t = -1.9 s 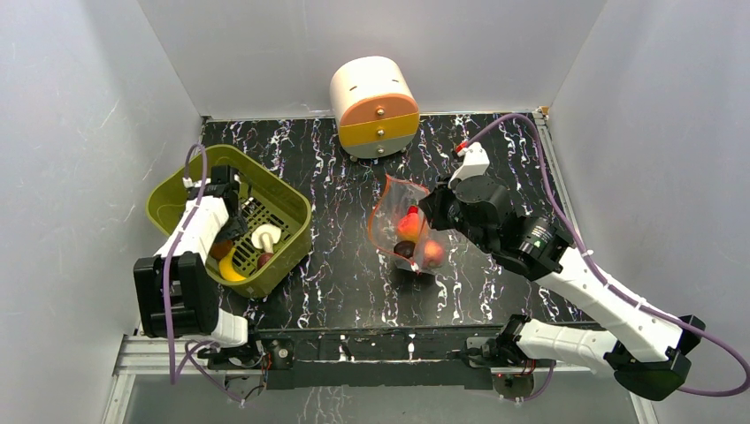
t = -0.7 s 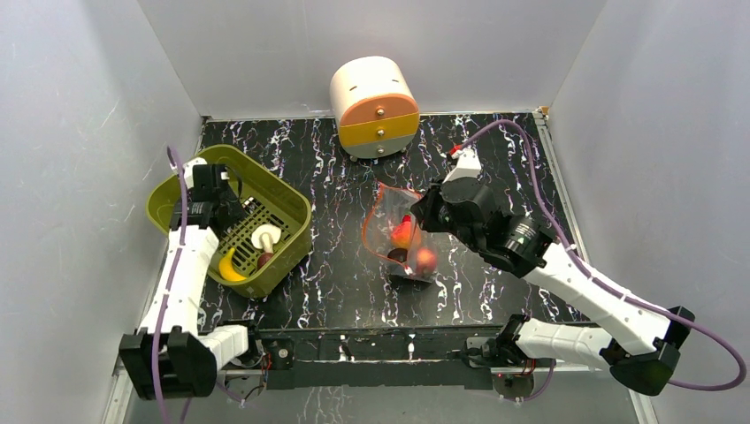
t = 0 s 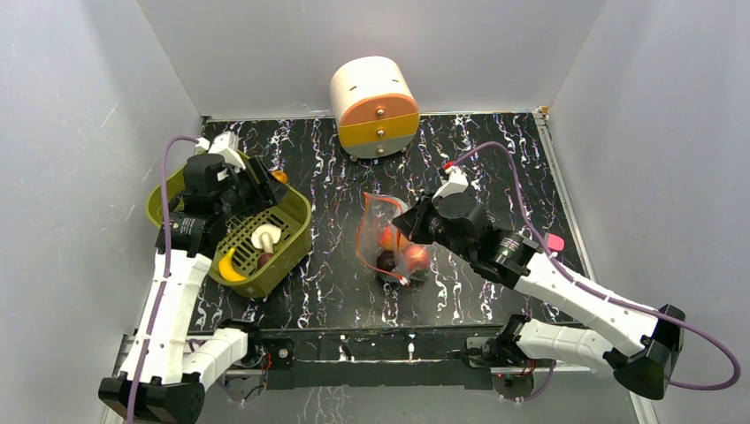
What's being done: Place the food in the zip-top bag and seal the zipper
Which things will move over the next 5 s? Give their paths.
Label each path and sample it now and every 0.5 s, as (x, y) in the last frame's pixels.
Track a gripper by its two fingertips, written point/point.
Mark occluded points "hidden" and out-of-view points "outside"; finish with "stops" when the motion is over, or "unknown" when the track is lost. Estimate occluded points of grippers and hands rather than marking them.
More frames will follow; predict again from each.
clear zip-top bag with orange zipper: (393, 239) (381, 234) (371, 228) (374, 224) (374, 224) (378, 229) (377, 229) (382, 230) (392, 232) (400, 233) (406, 235)
orange-brown oval fruit: (277, 179) (305, 180) (316, 184) (330, 195) (347, 210) (359, 223) (364, 237) (370, 240) (381, 242) (389, 244) (396, 245)
pink peach: (416, 258) (404, 257) (393, 256) (397, 252) (394, 253) (397, 260) (397, 260) (402, 260) (414, 260) (423, 262) (431, 265)
red-orange fruit: (393, 239) (384, 236) (375, 232) (380, 227) (380, 226) (387, 232) (387, 233) (392, 234) (402, 235) (410, 236) (417, 238)
dark purple fruit: (387, 261) (377, 257) (366, 252) (369, 247) (367, 246) (370, 252) (369, 254) hidden hidden hidden hidden
left gripper: (274, 176)/(286, 194) (304, 181)/(313, 195) (323, 185)/(324, 196) (338, 196)/(337, 206) (356, 213)/(352, 221) (365, 218)/(358, 227) (363, 216)/(354, 226) (343, 209)/(337, 225) (312, 202)/(314, 226) (298, 195)/(297, 216) (291, 189)/(283, 200)
right gripper: (393, 219)/(395, 224) (383, 212)/(385, 217) (379, 203)/(381, 208) (379, 199)/(381, 204) (377, 198)/(380, 203) (377, 201)/(380, 205) (377, 201)/(380, 206) (386, 203)/(388, 208) (398, 206)/(400, 211) (407, 208)/(410, 213) (415, 210)/(418, 215)

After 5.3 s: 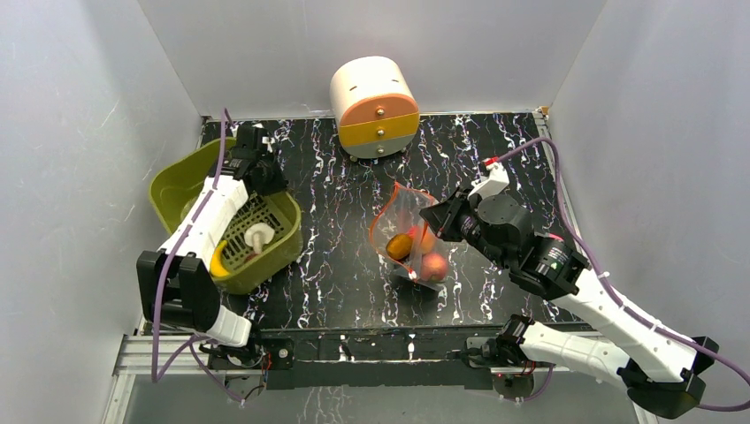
olive green plastic basket: (226, 216) (231, 207) (239, 220) (256, 215) (266, 211) stops
clear zip-top bag with orange zipper: (410, 235) (408, 235) (405, 235) (405, 233) (405, 231) (404, 230) (406, 223) (407, 220) (416, 223) stops
yellow banana: (218, 262) hidden (219, 248) hidden (261, 201) hidden hidden (233, 214) stops
dark red plum: (251, 259) hidden (225, 272) hidden hidden hidden (228, 238) stops
white mushroom: (259, 237) (251, 235) (252, 252) hidden hidden (252, 242) (258, 240) stops
pink peach: (435, 267) (432, 264) (431, 264) (430, 261) (431, 258) (430, 256) (430, 253) (434, 250) stops
red-orange fruit: (421, 239) (417, 238) (416, 239) (415, 236) (415, 233) (414, 231) (415, 227) (417, 223) (428, 225) stops
left gripper: (287, 185)/(275, 192) (281, 203)/(271, 209) (279, 226)/(268, 232) (277, 243)/(265, 248) (269, 259)/(257, 261) (287, 228)/(262, 247) (298, 202)/(270, 224) (290, 196)/(262, 215) (286, 203)/(256, 218) (287, 203)/(255, 218) (281, 199)/(254, 217)
right gripper: (420, 211)/(422, 216) (417, 211)/(419, 216) (414, 211)/(416, 216) (413, 208)/(415, 213) (414, 206)/(416, 211) (414, 205)/(416, 210) (414, 199)/(416, 203) (417, 194)/(419, 199) (425, 194)/(427, 199) stops

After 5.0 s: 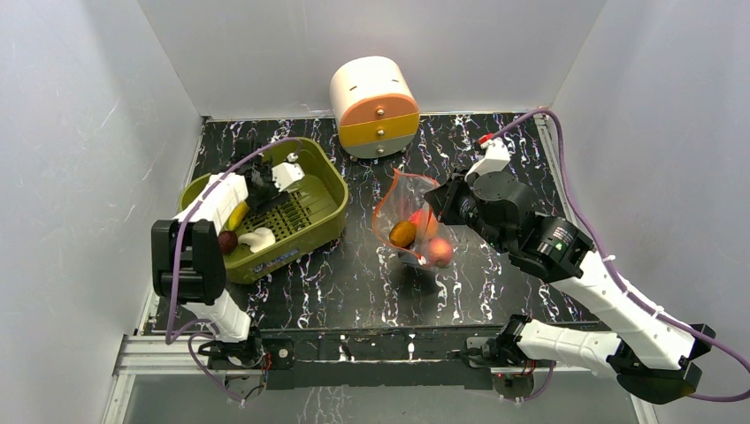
clear zip-top bag with orange zipper: (414, 221) (413, 223) (415, 223) (417, 223) (417, 225) (408, 233) (394, 239) (381, 233) (374, 229) stops
orange-brown oval fruit: (402, 234) (401, 237) (404, 236) (406, 236) (406, 237) (397, 245) (384, 251) (371, 244) (363, 239) (360, 237) hidden
yellow banana: (238, 213) (244, 209) (244, 208) (244, 208) (243, 205) (263, 173) (293, 149) (318, 143) (349, 153) (363, 174) (367, 191)
pink peach: (439, 252) (438, 253) (441, 253) (443, 254) (442, 254) (432, 262) (419, 265) (405, 263) (397, 261) stops
red-orange fruit: (423, 224) (421, 225) (424, 226) (427, 227) (427, 227) (417, 236) (403, 240) (391, 237) (385, 234) stops
left gripper: (282, 198)/(254, 217) (267, 206)/(248, 222) (265, 206)/(247, 221) (264, 205)/(246, 220) (262, 201)/(245, 216) (277, 187)/(262, 204) (304, 178)/(288, 196) (331, 170)/(313, 191) (363, 182)/(341, 203) (377, 202)/(352, 222) (379, 213)/(355, 233)
right gripper: (424, 193)/(427, 198) (423, 197)/(425, 201) (426, 196)/(428, 201) (429, 196)/(431, 201) (429, 197)/(432, 202) (418, 205)/(420, 210) (402, 211)/(404, 216) (389, 204)/(391, 208) (382, 199)/(384, 203) stops

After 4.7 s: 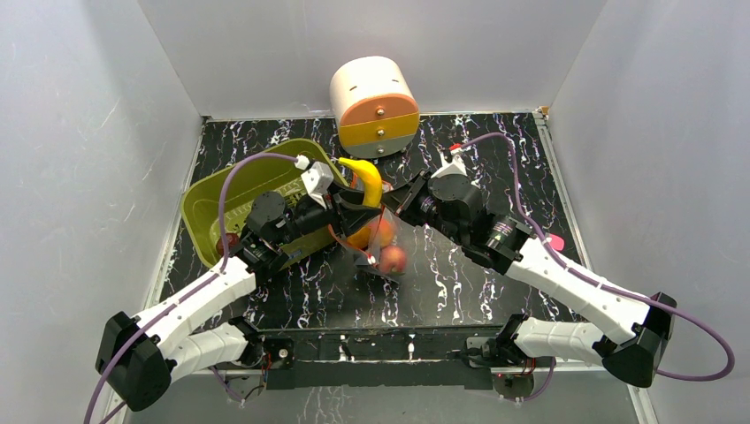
clear zip-top bag with orange zipper: (370, 228) (372, 228) (375, 227) (376, 228) (377, 228) (373, 228) (375, 230) (396, 231) (401, 226) (407, 229) (417, 231)
yellow banana: (368, 182) (366, 196) (364, 211) (372, 224) (378, 231) (377, 231) (388, 238) (419, 249) (421, 240) (424, 239) (438, 242)
pink peach: (393, 260) (394, 259) (395, 258) (399, 260) (399, 260) hidden hidden (420, 265) (422, 254) (427, 254) (440, 260)
red-orange fruit: (381, 232) (383, 231) (385, 230) (389, 233) (388, 233) (374, 232) (374, 236) (402, 240) (404, 232) (406, 233) (418, 237)
left gripper: (382, 210)/(356, 228) (377, 215)/(354, 236) (372, 221)/(351, 244) (360, 222)/(340, 247) (349, 221)/(329, 247) (356, 215)/(337, 236) (367, 208)/(347, 227) (363, 211)/(346, 231) (350, 199)/(341, 225) (329, 167)/(332, 195) (289, 170)/(289, 192)
right gripper: (380, 197)/(382, 201) (379, 196)/(382, 200) (379, 195)/(381, 199) (379, 194)/(381, 199) (381, 196)/(383, 200) (385, 204)/(387, 209) (391, 211)/(394, 216) (405, 206)/(407, 210) (414, 203)/(416, 207) (419, 208)/(422, 213) (428, 208)/(431, 212)

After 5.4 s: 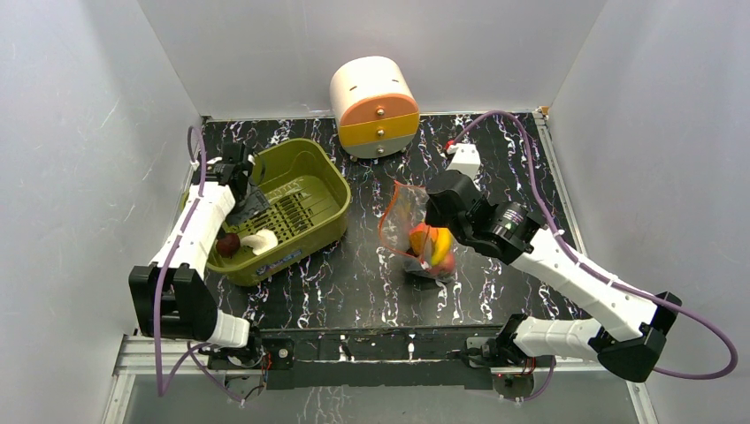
dark red plum: (229, 244) (229, 244) (227, 238) (228, 236) (230, 237) (235, 234) (241, 230) (241, 230) (240, 221) hidden hidden
left gripper: (266, 205)/(236, 224) (259, 221)/(229, 233) (260, 213)/(231, 227) (263, 204)/(232, 218) (256, 217)/(225, 234) (256, 220)/(228, 234) (259, 220)/(233, 232) (259, 220)/(233, 232) (257, 212)/(231, 224) (253, 198)/(237, 214) (267, 198)/(257, 215)

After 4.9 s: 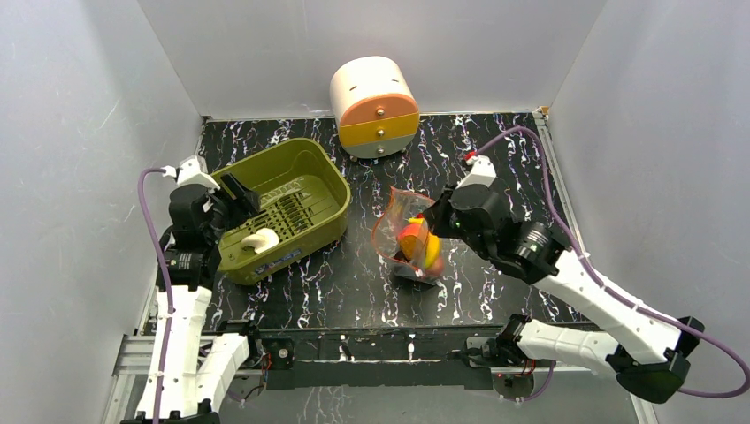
clear zip-top bag with orange zipper: (409, 237) (412, 247) (403, 245) (397, 245) (394, 244) (394, 243) (395, 243) (397, 242) stops
yellow banana: (431, 245) (432, 259) (426, 257) (419, 255) (415, 254) (416, 254) (417, 254) (419, 254) stops
dark red plum: hidden (287, 199) (314, 198) (356, 211) (382, 220) (386, 222) (386, 223) (382, 245) (382, 253) (385, 257) (387, 258)
pink peach: (432, 266) (435, 282) (428, 280) (421, 278) (416, 278) (415, 278) (415, 280) (415, 280) (419, 278) (422, 279) (425, 280)
red-orange fruit: (411, 241) (415, 254) (409, 252) (402, 250) (398, 248) (398, 247) (398, 247) (401, 247) (403, 248) stops
left gripper: (259, 199)/(250, 217) (294, 192)/(283, 211) (319, 193)/(307, 210) (361, 209)/(351, 221) (388, 219)/(376, 231) (393, 222)/(379, 234) (393, 225)/(379, 236) (388, 222)/(370, 238) (367, 212)/(356, 231) (336, 215)/(325, 236) (304, 223)/(291, 242)
right gripper: (422, 212)/(424, 217) (420, 220)/(422, 225) (410, 217)/(412, 222) (407, 216)/(409, 221) (405, 216)/(408, 220) (406, 216)/(408, 220) (407, 216)/(409, 220) (410, 216)/(412, 221) (413, 217)/(415, 222) stops

